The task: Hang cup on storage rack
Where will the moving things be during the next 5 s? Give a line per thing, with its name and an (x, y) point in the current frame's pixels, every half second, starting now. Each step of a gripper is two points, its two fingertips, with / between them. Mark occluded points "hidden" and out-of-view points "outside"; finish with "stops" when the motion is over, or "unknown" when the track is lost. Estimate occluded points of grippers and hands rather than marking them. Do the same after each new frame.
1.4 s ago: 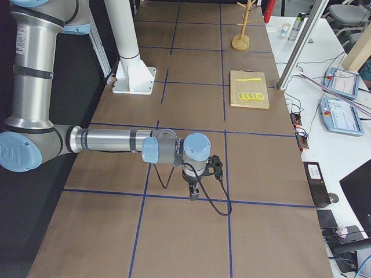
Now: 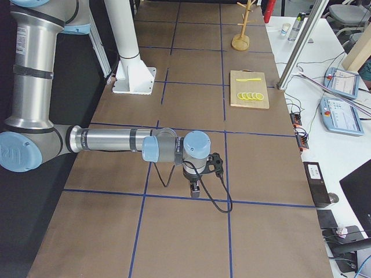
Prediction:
blue cup with yellow interior: hidden hidden hidden (193, 158) (193, 158) (194, 150) (198, 120) (202, 91) (203, 82) stops
robot's right gripper: (189, 174)/(193, 194) (194, 160)/(196, 178) (194, 149)/(195, 166) (194, 150)/(196, 165) (196, 154)/(198, 166) (199, 153)/(199, 154) (204, 121)/(204, 122) (205, 91)/(206, 91) (206, 78)/(206, 79) (204, 79)/(204, 80) (204, 79)/(203, 81)

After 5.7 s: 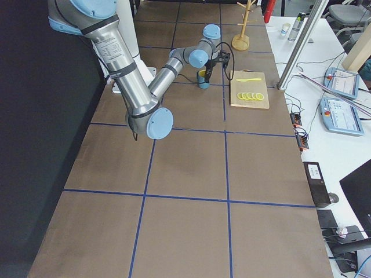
robot's left gripper: outside/(204, 2) (210, 19)/(203, 21) (209, 39)/(202, 42) (204, 53)/(196, 57) (196, 62)/(187, 68) (196, 67)/(188, 72) (201, 68)/(193, 73) (204, 71)/(196, 75) (202, 75)/(195, 78) (200, 76)/(195, 79) (198, 78)/(196, 79)
robot's right gripper: (210, 70)/(207, 82) (216, 92)/(214, 106) (217, 125)/(217, 142) (216, 135)/(217, 152) stops

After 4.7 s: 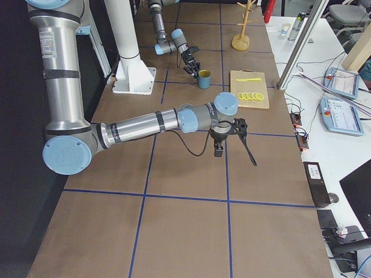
blue cup with yellow interior: (203, 79) (210, 72) (217, 65) (236, 48) (242, 39) (247, 31) (251, 23) (253, 17) (254, 13) (250, 14) (250, 15)
robot's left gripper: (199, 77)/(195, 79) (200, 76)/(198, 76) (214, 64)/(212, 65) (228, 52)/(227, 52) (236, 42)/(236, 41) (240, 33)/(241, 31) (246, 22)/(248, 19) (252, 12)/(254, 9) (251, 10)/(253, 7) (248, 11)/(249, 8) (247, 11)/(248, 9)

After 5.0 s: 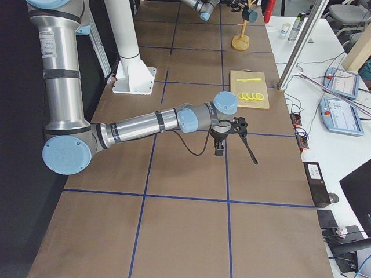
robot's left gripper: (247, 11)/(248, 9) (246, 12)/(248, 9) (245, 12)/(247, 9) (239, 16)/(246, 4) (229, 15)/(235, 5) (226, 7)/(228, 2) (226, 4)/(227, 6) outside/(226, 5) outside outside/(217, 4) outside
robot's right gripper: (215, 137)/(217, 154) (215, 137)/(217, 154) (216, 137)/(217, 154) (216, 137)/(217, 154) (216, 136)/(218, 153) (216, 136)/(218, 153) (215, 141)/(217, 158) (208, 154)/(208, 173) (200, 171)/(199, 190) stops

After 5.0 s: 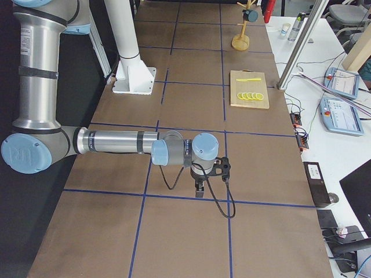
robot's right gripper: (198, 173)/(198, 193) (196, 176)/(196, 196) (196, 176)/(196, 196) (196, 177)/(196, 197) (196, 177)/(196, 197) (195, 178)/(195, 198) (195, 179)/(195, 199) (196, 178)/(197, 198) (194, 180)/(196, 200) stops

